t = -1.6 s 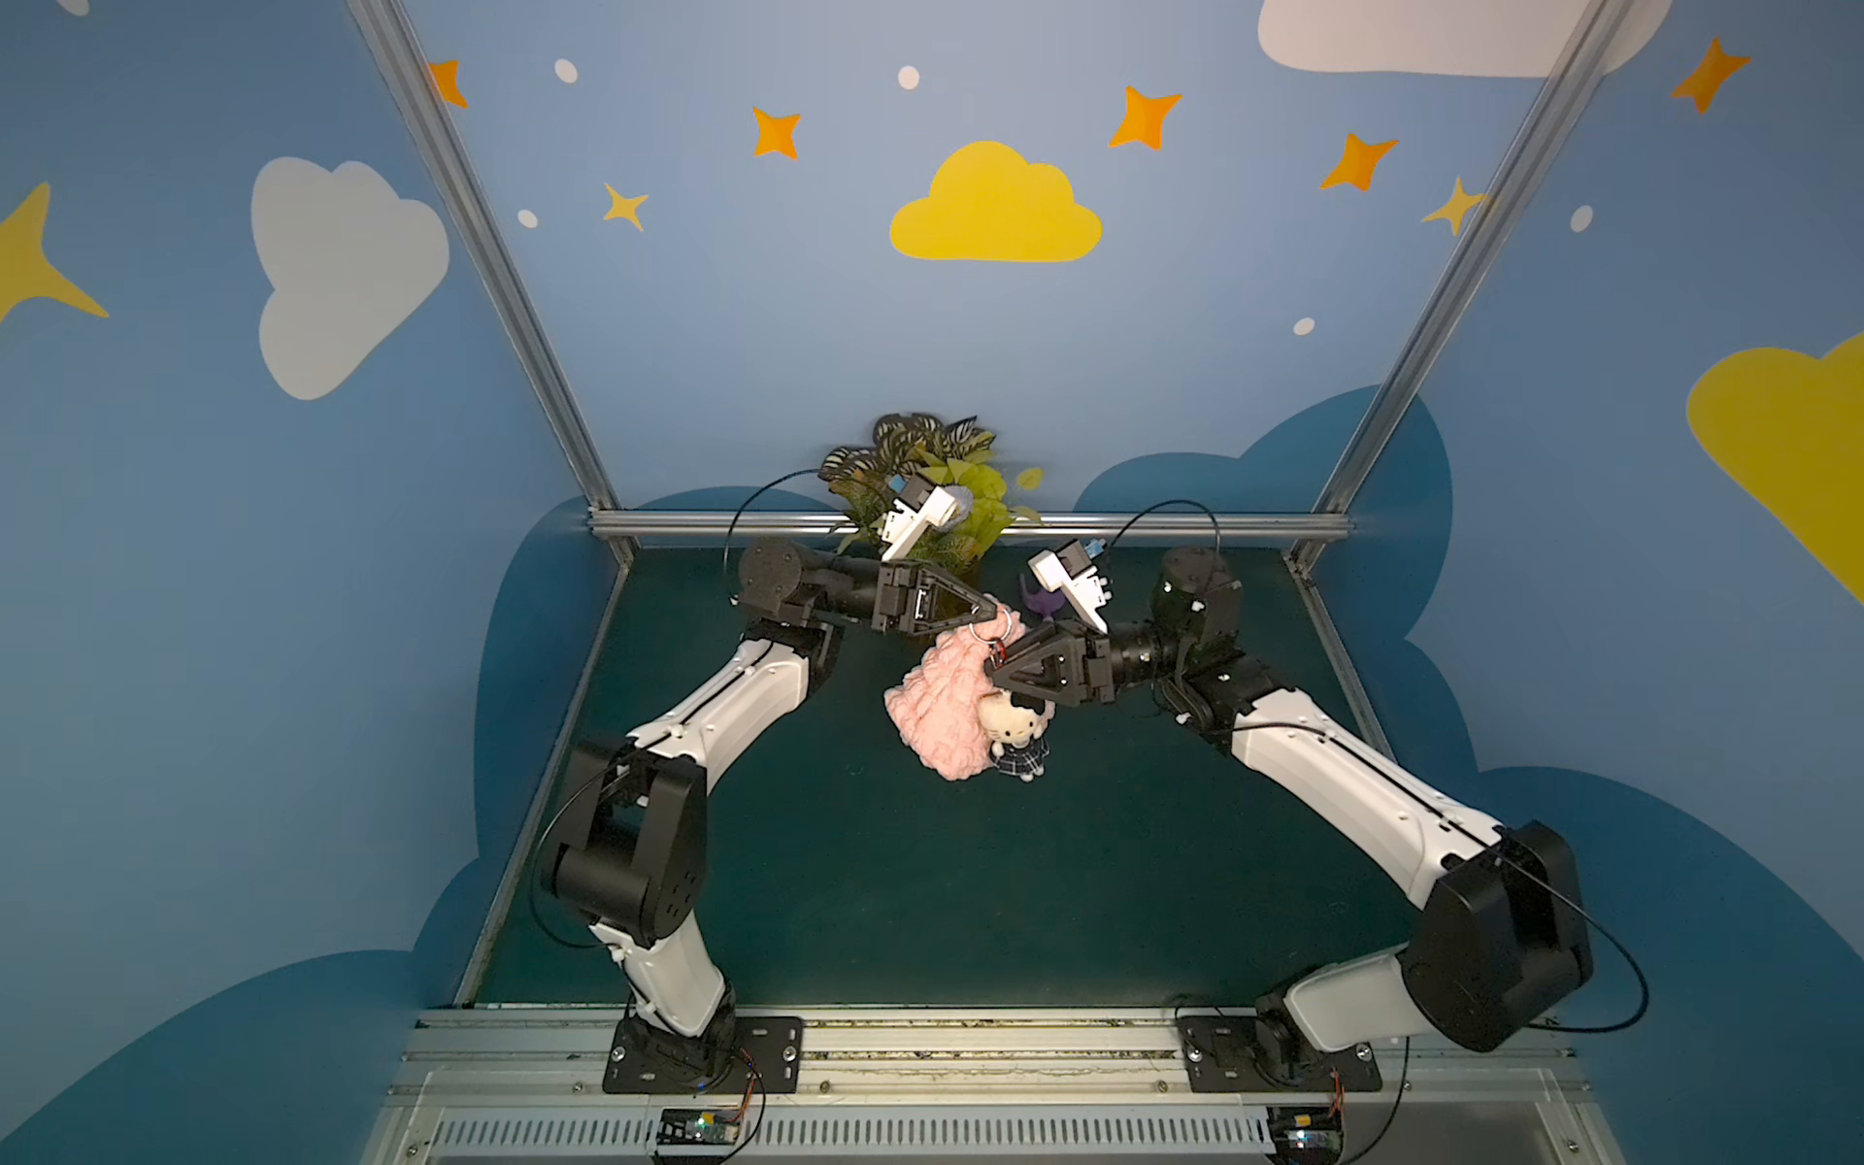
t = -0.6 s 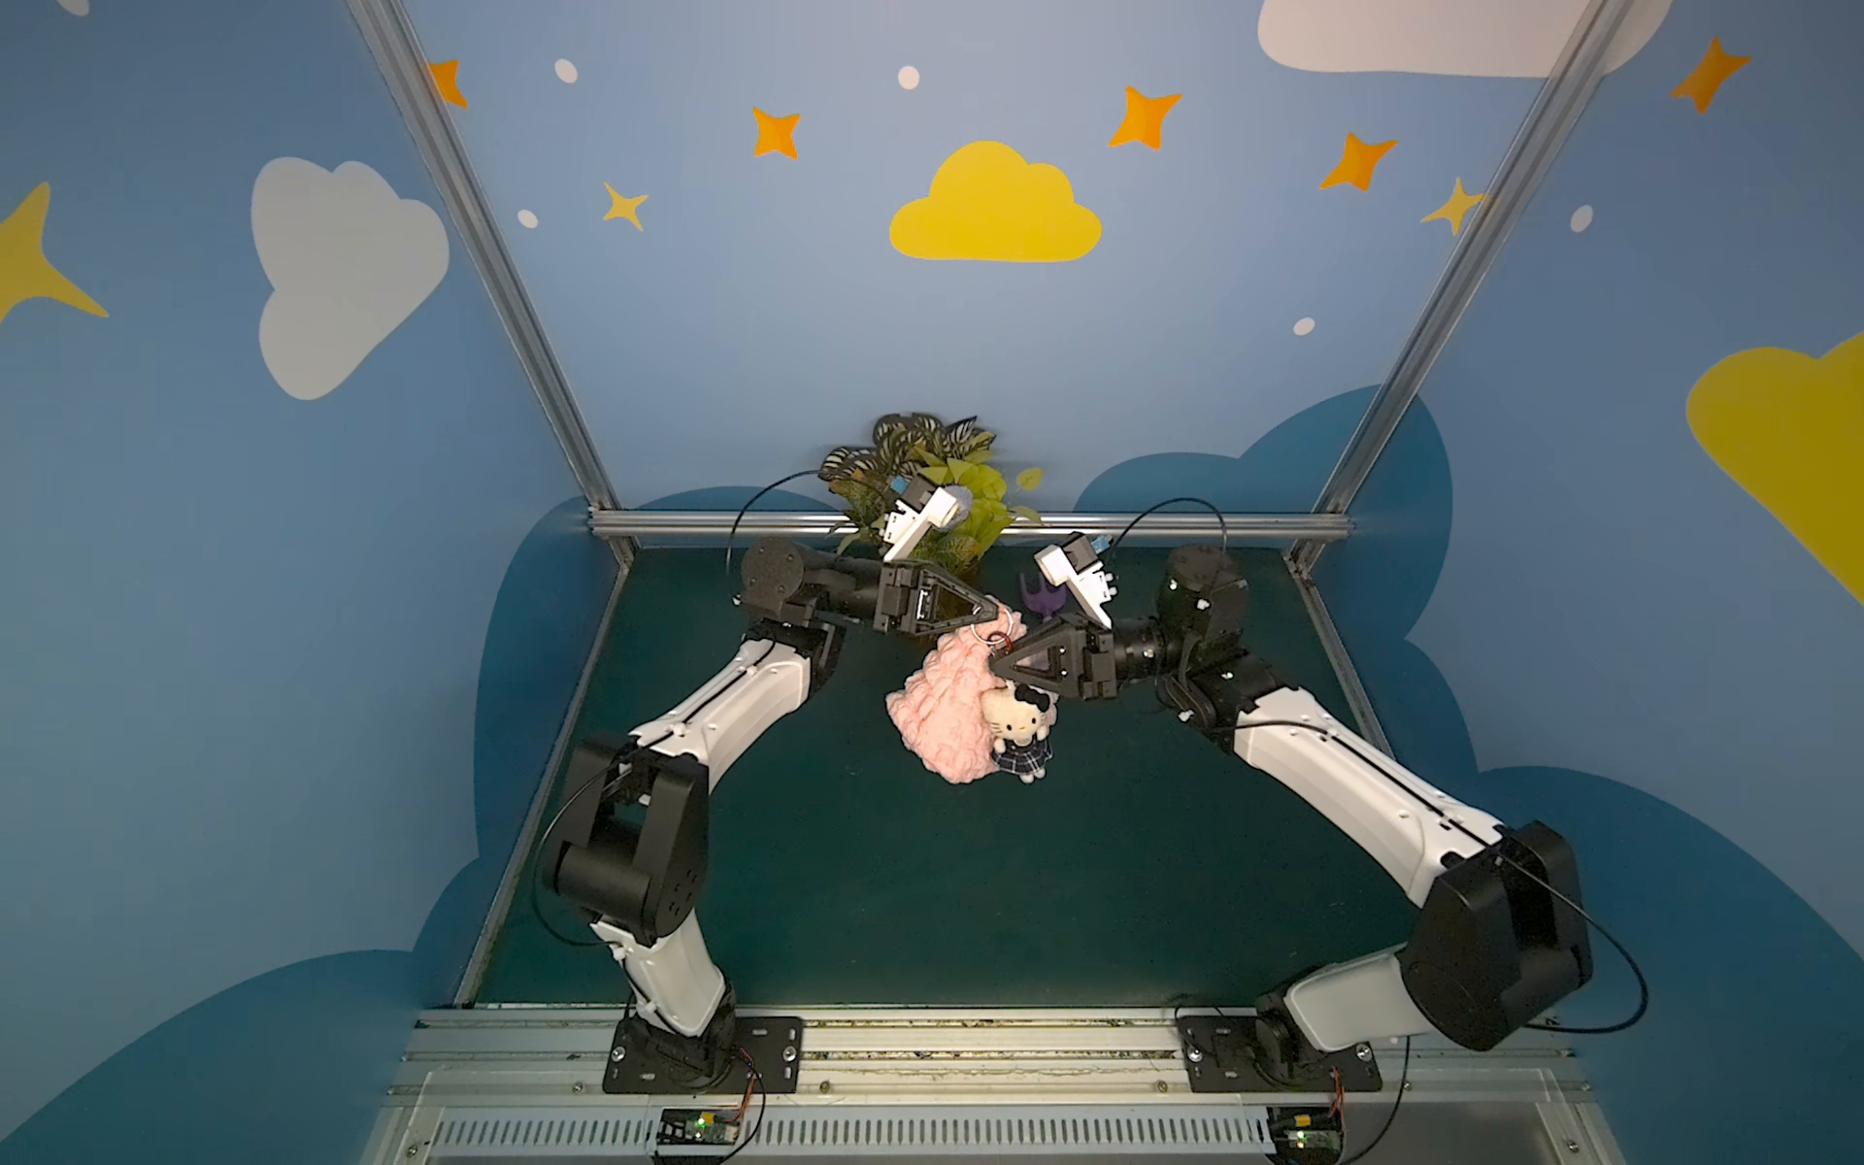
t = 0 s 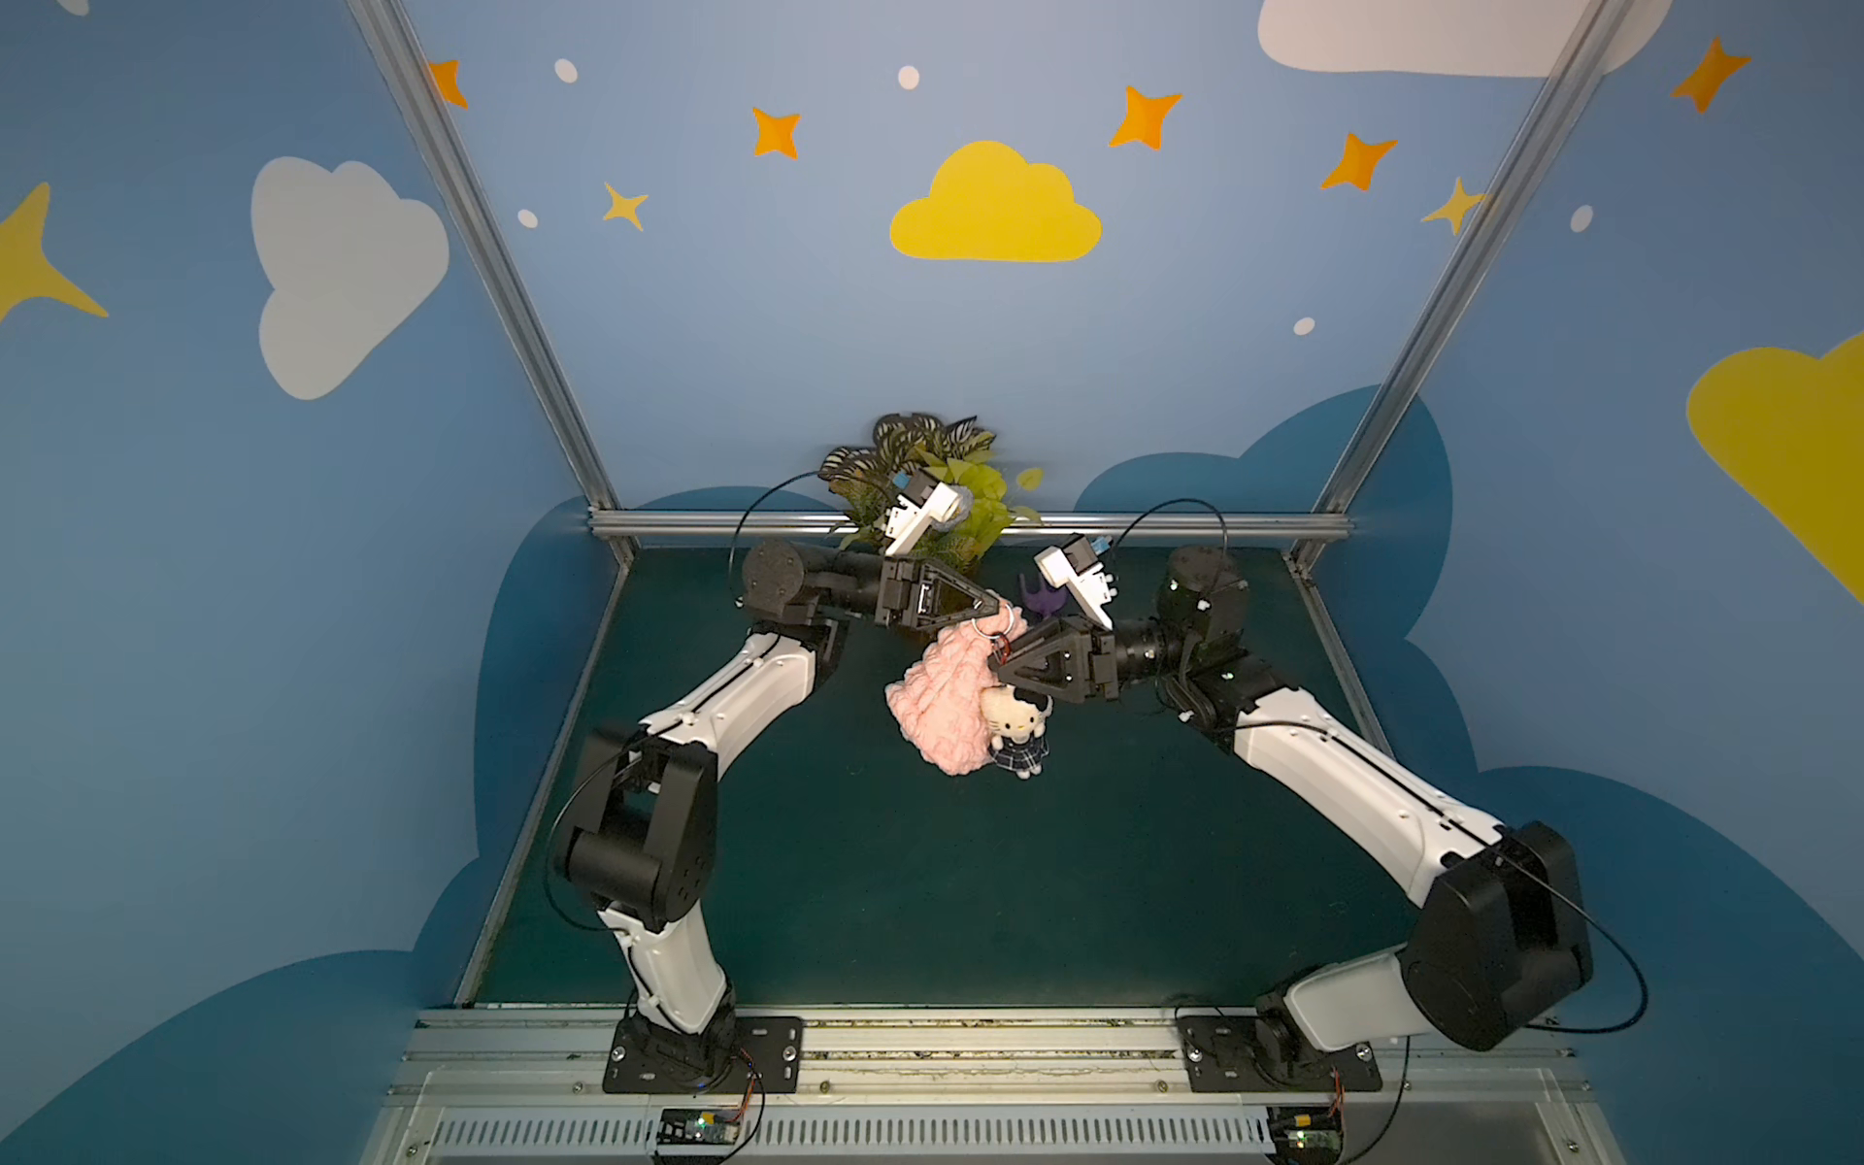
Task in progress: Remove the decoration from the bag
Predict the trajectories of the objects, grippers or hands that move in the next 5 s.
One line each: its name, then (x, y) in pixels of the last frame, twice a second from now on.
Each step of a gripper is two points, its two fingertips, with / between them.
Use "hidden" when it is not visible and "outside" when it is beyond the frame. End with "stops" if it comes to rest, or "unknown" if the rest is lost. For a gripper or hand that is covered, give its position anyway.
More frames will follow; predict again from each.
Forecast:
right gripper: (987, 658)/(990, 667) (990, 659)/(993, 668) (993, 660)/(996, 669) (996, 661)/(999, 670) (999, 662)/(1002, 671) (1002, 663)/(1005, 672) (1005, 664)/(1008, 673) (1009, 664)/(1012, 673) (1023, 670)/(1027, 689) stops

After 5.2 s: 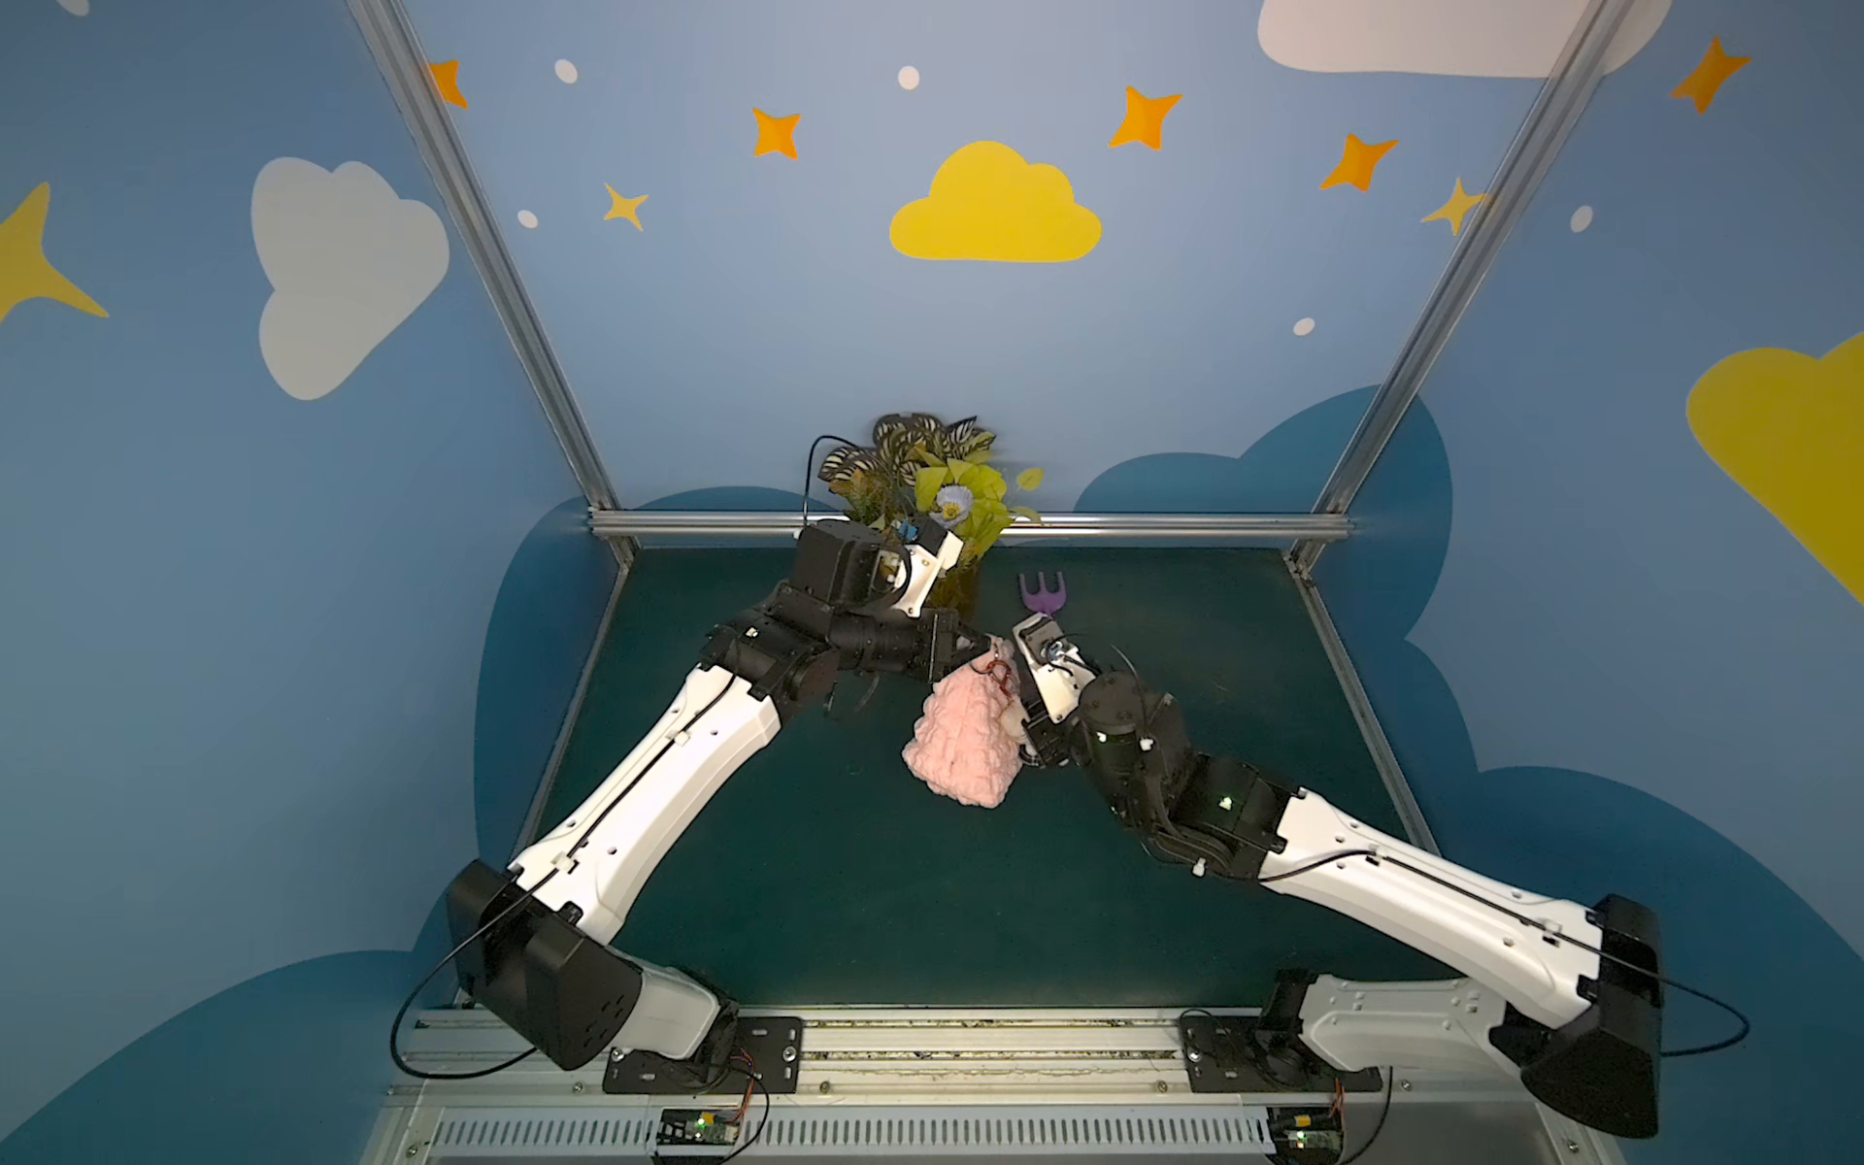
pink quilted bag: (967, 734) (967, 728) (970, 728) (972, 728) (979, 719) (987, 714) (996, 714) stops
small plush kitty charm: (1043, 725) (1037, 719) (1037, 719) (1041, 714) (1043, 708) (1044, 705) (1052, 702) (1061, 700) stops
left gripper: (993, 641)/(990, 649) (994, 635)/(991, 643) (999, 632)/(996, 641) (1003, 631)/(1000, 640) (1006, 628)/(1003, 637) (1009, 625)/(1006, 634) (1013, 623)/(1011, 632) stops
right gripper: (1008, 673)/(1022, 693) (1023, 684)/(1043, 697) (997, 681)/(1011, 675) (1004, 668)/(1016, 668) (1008, 659)/(1021, 658) (1010, 654)/(1023, 651) (1019, 649)/(1031, 647) (1027, 648)/(1038, 645) stops

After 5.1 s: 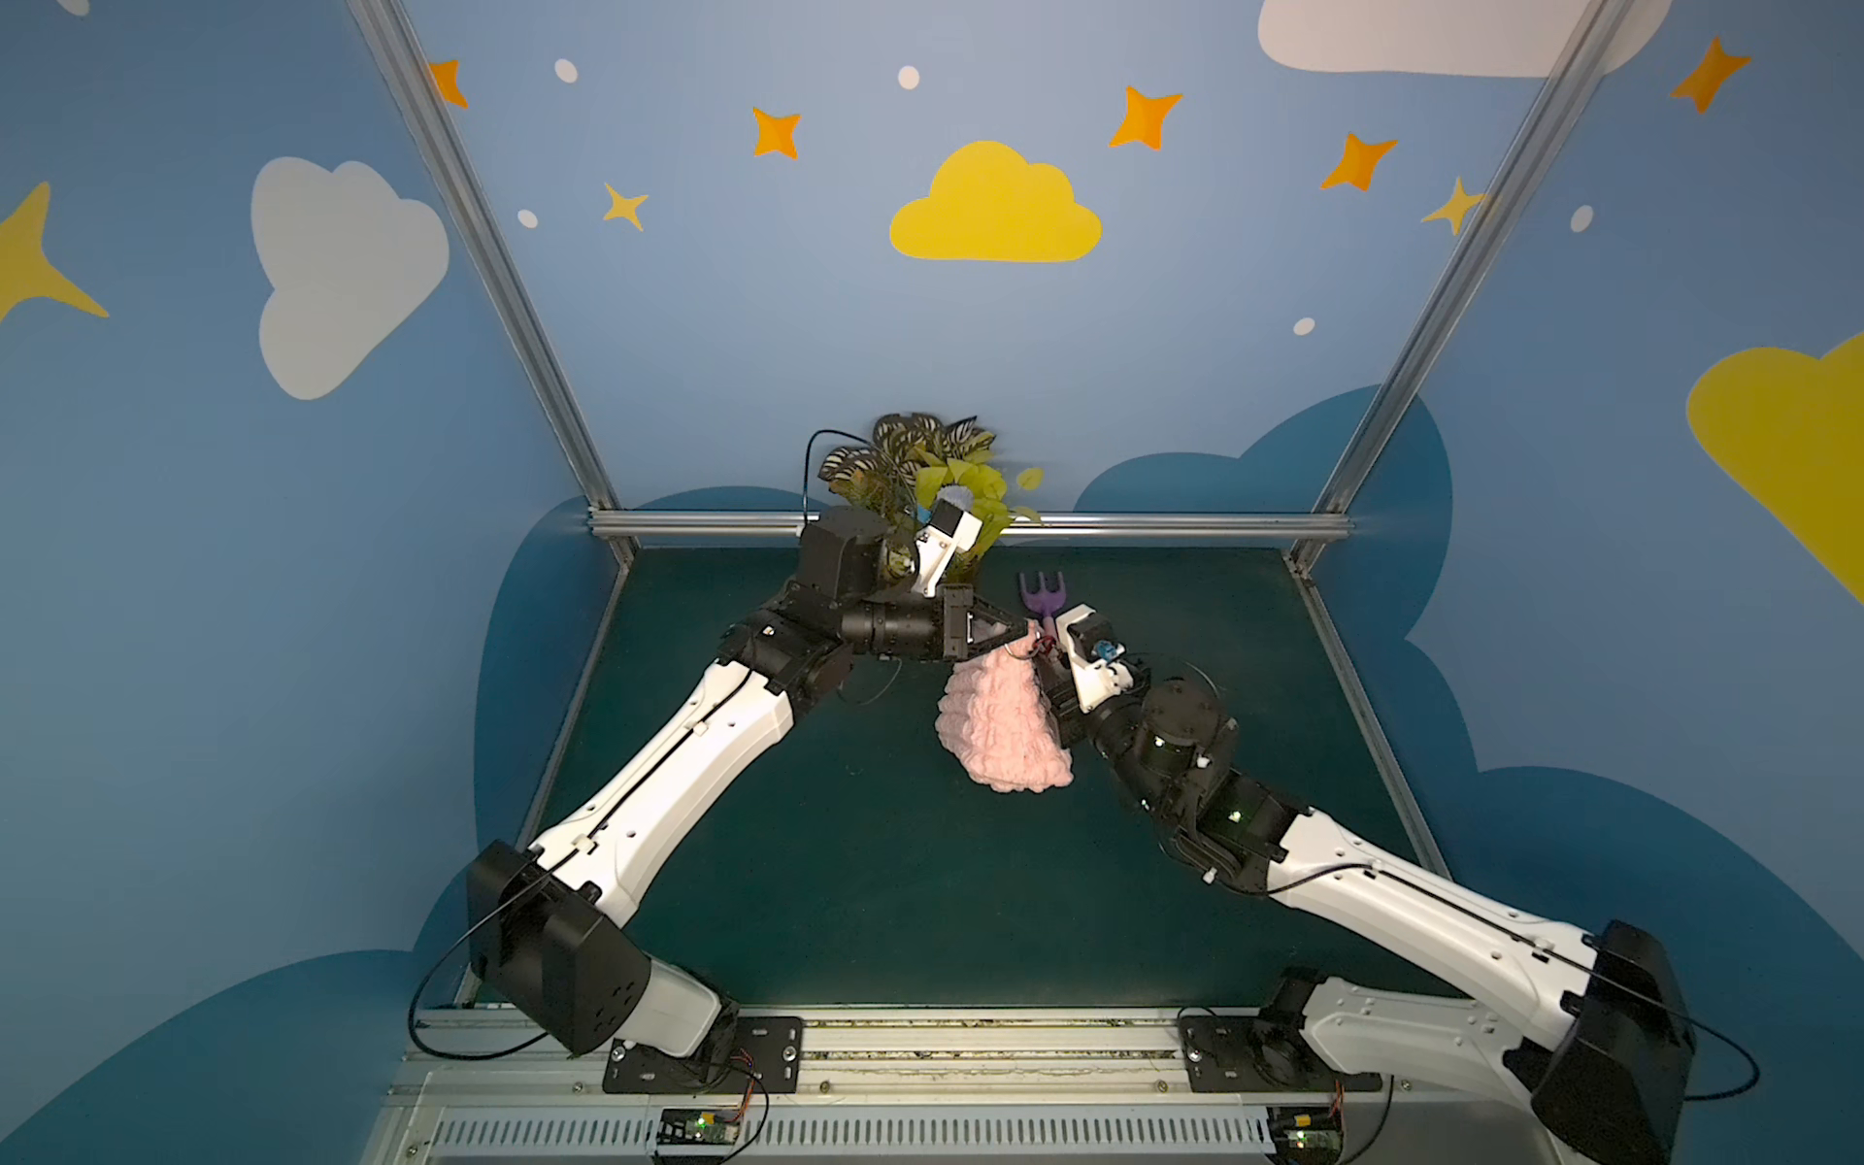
pink quilted bag: (1005, 716) (1011, 719) (1013, 722) (1012, 725) (1014, 727) (1018, 730) (1018, 725) (1024, 734) (1032, 740) (1045, 751) (1043, 759)
small plush kitty charm: (1072, 696) (1074, 696) (1075, 697) (1075, 699) (1078, 701) (1086, 704) (1087, 697) (1094, 703) (1108, 704) (1122, 665) (1158, 666)
left gripper: (1028, 623)/(1025, 632) (1030, 621)/(1027, 630) (1032, 622)/(1029, 630) (1034, 624)/(1031, 633) (1037, 628)/(1035, 637) (1040, 629)/(1037, 638) (1040, 625)/(1037, 634) (1048, 641)/(1045, 649) (1061, 651)/(1058, 660) (1058, 678)/(1055, 687) (1051, 693)/(1048, 701)
right gripper: (1034, 644)/(1046, 641) (1038, 646)/(1050, 643) (1040, 647)/(1051, 644) (1040, 647)/(1051, 644) (1043, 650)/(1055, 647) (1049, 654)/(1061, 651) (1051, 648)/(1063, 645) (1061, 655)/(1073, 652) (1078, 663)/(1089, 660) (1106, 627)/(1119, 624) (1157, 625)/(1172, 622)

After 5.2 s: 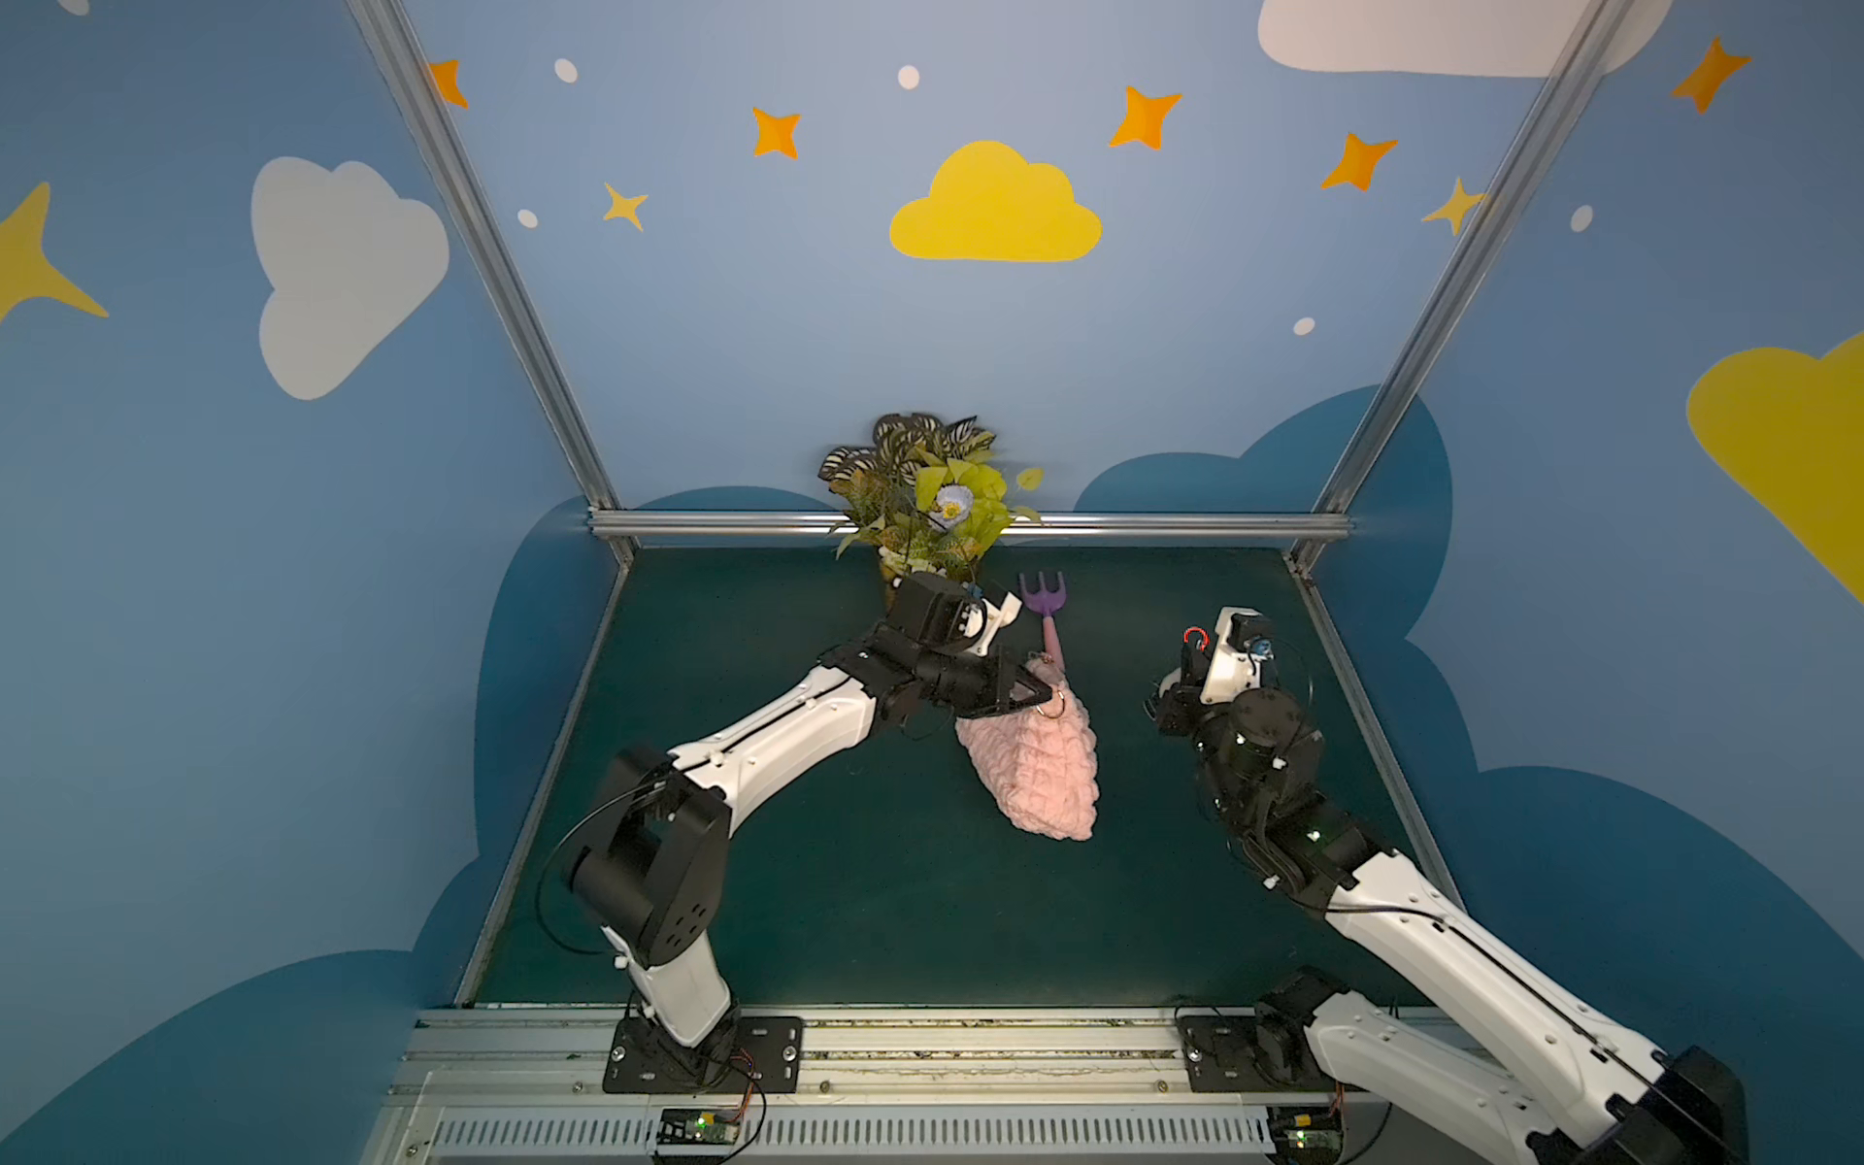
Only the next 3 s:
pink quilted bag: (1034, 757) (1109, 795) stops
small plush kitty charm: (1183, 693) (1228, 782) (1206, 763) stops
left gripper: (1051, 687)/(1048, 696) (1097, 722)/(1116, 765) (1086, 679)/(1086, 702) (941, 635)/(935, 676) (821, 716)/(821, 746) (810, 719)/(810, 749) (818, 743)/(818, 769)
right gripper: (1185, 649)/(1200, 647) (1213, 741)/(1229, 732) (1188, 722)/(1220, 702) (1226, 670)/(1249, 647) (1232, 760)/(1249, 737) (1197, 754)/(1212, 731) (1191, 746)/(1206, 719)

